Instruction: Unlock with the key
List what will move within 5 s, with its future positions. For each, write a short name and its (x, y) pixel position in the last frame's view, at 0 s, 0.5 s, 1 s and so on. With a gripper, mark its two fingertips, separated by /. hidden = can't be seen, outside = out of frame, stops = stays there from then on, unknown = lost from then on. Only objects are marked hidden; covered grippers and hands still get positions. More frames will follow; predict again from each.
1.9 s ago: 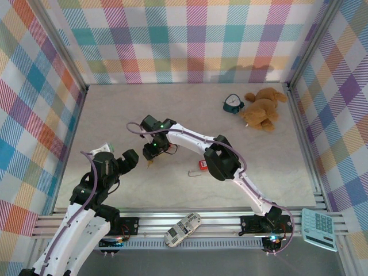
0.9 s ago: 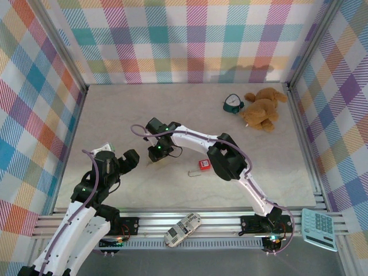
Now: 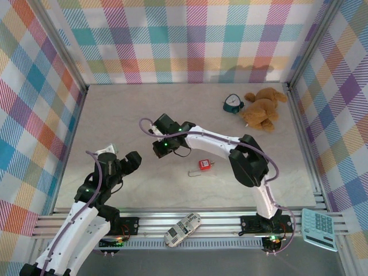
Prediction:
robot's left gripper: (125, 162)/(137, 155) (149, 157)/(160, 156) (175, 148)/(189, 160) (189, 145)/(199, 155) (194, 148)/(198, 152) (196, 151)/(196, 151) (195, 153)/(195, 153) (194, 154)/(194, 154) (190, 149)/(190, 149) (191, 151)/(191, 151) (192, 152)/(192, 152)
robot's right gripper: (157, 152)/(157, 152) (178, 141)/(178, 141) (193, 141)/(193, 141) (197, 146)/(197, 146) (197, 148)/(197, 148) (198, 145)/(198, 145) (201, 145)/(202, 145) (204, 142)/(208, 141) (202, 137)/(210, 135) (195, 145)/(199, 140) (192, 147)/(195, 144)

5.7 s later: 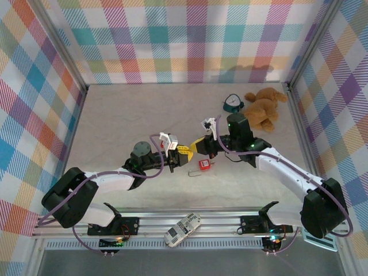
small metal key: (191, 147) (193, 143) (197, 140) (199, 142) (200, 145) (201, 146) stops
red padlock with metal shackle: (169, 144) hidden hidden hidden (169, 144) (170, 147) (171, 151) stops
robot's left gripper: (192, 151)/(193, 153) (189, 146)/(193, 154) (166, 132)/(180, 139) (161, 124)/(174, 125) (164, 133)/(176, 133) (165, 139)/(176, 139) (164, 151)/(174, 150) (161, 150)/(173, 149) (162, 146)/(174, 146) (167, 153)/(179, 153) (166, 153)/(175, 154)
robot's right gripper: (192, 146)/(192, 146) (195, 140)/(196, 140) (200, 136)/(200, 136) (203, 140)/(203, 140) (204, 142)/(204, 142) stops

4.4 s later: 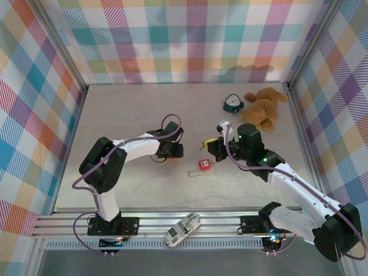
red padlock with metal shackle: (171, 154) (171, 153) (169, 152) (168, 149) (167, 152) (165, 156) (163, 160) (163, 160) (163, 160) (163, 160) (167, 159)
robot's left gripper: (166, 153)/(179, 153) (166, 153)/(175, 153) (162, 151)/(172, 153) (163, 144)/(175, 146) (157, 138)/(168, 140) (144, 149)/(155, 150) (146, 149)/(158, 150) (156, 155)/(167, 158) (158, 158)/(168, 162) (160, 159)/(168, 162) (161, 159)/(168, 162)

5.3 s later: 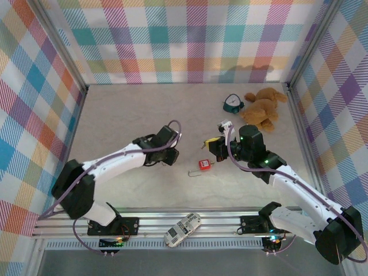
small metal key: (204, 146) (206, 143) (200, 143) (198, 145) (197, 146) (196, 146) (195, 145) (194, 147) (193, 147) (191, 147) (189, 146)
red padlock with metal shackle: (168, 158) hidden (189, 152) (189, 152) (188, 151) (187, 150) (186, 150) (185, 151) (183, 152) stops
robot's left gripper: (167, 152)/(174, 155) (179, 150)/(185, 155) (189, 151)/(194, 157) (188, 149)/(193, 155) (187, 149)/(193, 155) (186, 149)/(192, 155) (185, 149)/(191, 154) (184, 149)/(190, 154) (184, 150)/(190, 155) (184, 151)/(190, 157) (182, 153)/(188, 158)
robot's right gripper: (207, 143)/(207, 143) (209, 140)/(209, 139) (203, 139)/(203, 139) (201, 142)/(202, 142) (200, 144)/(200, 144) (199, 144)/(199, 144) (198, 143)/(198, 143) (197, 145)/(197, 145) (196, 145)/(196, 145) (194, 146)/(194, 146) (191, 147)/(192, 147)

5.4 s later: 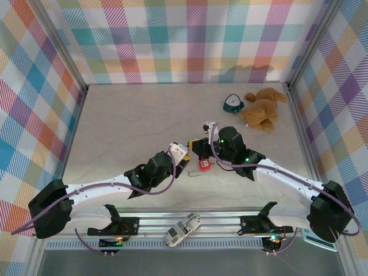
small metal key: (188, 146) (186, 147) (187, 148) (188, 148) (186, 144) (185, 139) (188, 145) (191, 151) stops
red padlock with metal shackle: (183, 154) (182, 155) (184, 156) (184, 155) (183, 151) (180, 147) stops
robot's left gripper: (181, 150)/(187, 155) (179, 150)/(185, 154) (180, 150)/(186, 155) (182, 151)/(188, 156) (181, 152)/(187, 157) (177, 141)/(184, 147) (181, 140)/(184, 146) (182, 145)/(183, 150) stops
robot's right gripper: (190, 144)/(190, 144) (184, 148)/(185, 148) (185, 150)/(187, 149) (196, 146)/(203, 143) (190, 148)/(197, 146) (200, 140)/(210, 137) (206, 137)/(215, 136) (196, 141)/(203, 140) (193, 144)/(199, 143) (193, 148)/(199, 147) (193, 147)/(200, 146)

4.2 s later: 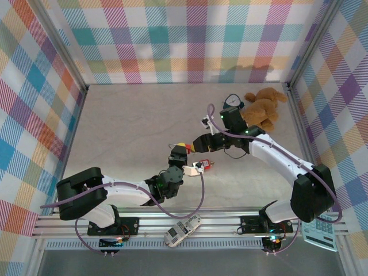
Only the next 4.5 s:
small metal key: (191, 150) (192, 148) (192, 148) (192, 148) (191, 148) (197, 144) (204, 141) (206, 140) (206, 139) (208, 136)
red padlock with metal shackle: (182, 148) (183, 147) (183, 147) (183, 146) (183, 146) (187, 142) (195, 139) (196, 137) (195, 136) (198, 134)
robot's left gripper: (183, 145)/(184, 149) (183, 144)/(183, 148) (183, 144)/(183, 148) (184, 143)/(184, 148) (184, 143)/(184, 147) (188, 139)/(188, 143) (195, 135)/(196, 139) (196, 133)/(197, 137) (193, 133)/(195, 142) (178, 131)/(185, 142)
robot's right gripper: (192, 148)/(198, 146) (193, 148)/(199, 146) (194, 147)/(200, 146) (194, 146)/(201, 146) (195, 144)/(202, 144) (201, 133)/(207, 141) (201, 134)/(203, 141) (200, 135)/(201, 140) (200, 135)/(201, 140) (203, 132)/(205, 136)

